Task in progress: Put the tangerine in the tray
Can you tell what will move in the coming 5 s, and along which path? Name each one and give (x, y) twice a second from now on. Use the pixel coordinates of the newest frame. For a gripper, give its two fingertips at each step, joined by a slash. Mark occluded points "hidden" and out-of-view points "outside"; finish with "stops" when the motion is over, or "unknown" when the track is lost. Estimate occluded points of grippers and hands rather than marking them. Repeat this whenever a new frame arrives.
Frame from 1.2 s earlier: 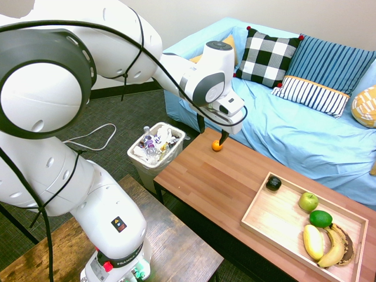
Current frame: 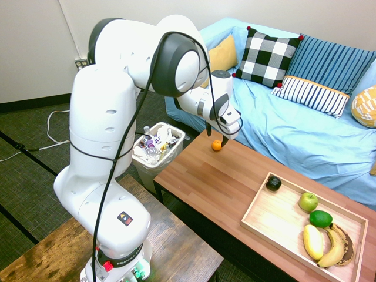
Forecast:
orange tangerine: (217, 145) (217, 145) (217, 145) (221, 144) (233, 142) (245, 150) (259, 179) (273, 207) (278, 219) stops
gripper: (223, 144)/(211, 135) (221, 146)/(211, 137) (224, 149)/(214, 140) (223, 148)/(215, 140) (226, 142)/(221, 137) (261, 154)/(256, 148) (282, 204)/(277, 196) (285, 225)/(280, 216) (284, 222)/(280, 213) (282, 218)/(277, 209) (287, 214)/(279, 198)

